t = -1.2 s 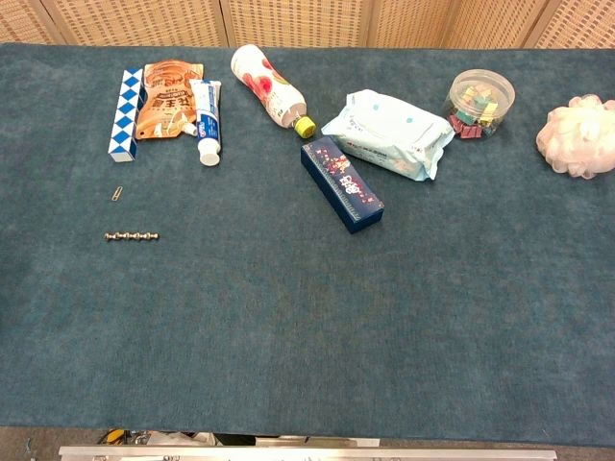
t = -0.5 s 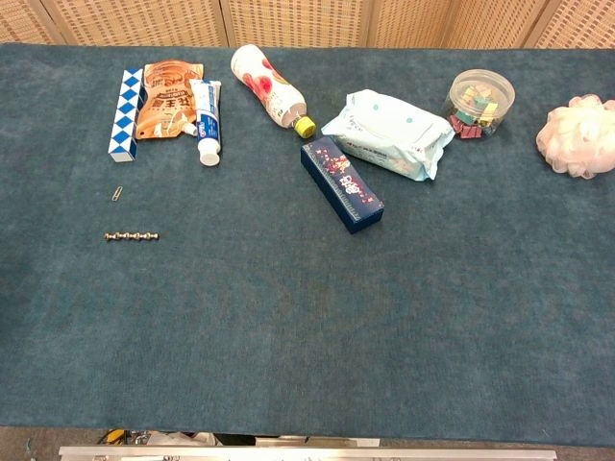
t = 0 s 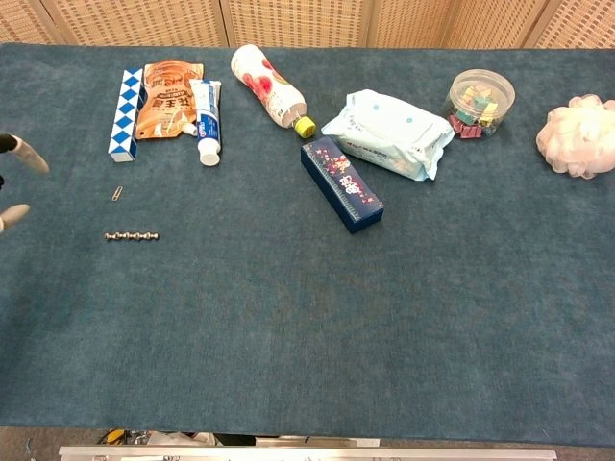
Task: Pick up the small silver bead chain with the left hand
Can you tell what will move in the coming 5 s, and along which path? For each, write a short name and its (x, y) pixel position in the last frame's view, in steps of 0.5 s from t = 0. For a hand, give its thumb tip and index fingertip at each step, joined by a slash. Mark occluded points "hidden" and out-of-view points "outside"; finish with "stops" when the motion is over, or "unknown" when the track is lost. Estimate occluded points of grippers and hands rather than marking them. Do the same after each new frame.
small silver bead chain: (132, 236) (132, 236) (132, 236) (132, 236) (132, 236) (132, 236) (132, 235) (130, 229) (123, 203) (132, 176) (130, 175)
left hand: (28, 207)/(47, 171) (102, 231)/(109, 199) (122, 237)/(124, 213) (134, 240)/(133, 224) (139, 243)/(138, 229) (144, 241)/(141, 230) (147, 239)/(142, 230) (147, 232)/(140, 224) (140, 203)/(132, 194) (147, 171)/(139, 162) (144, 169)/(135, 161)

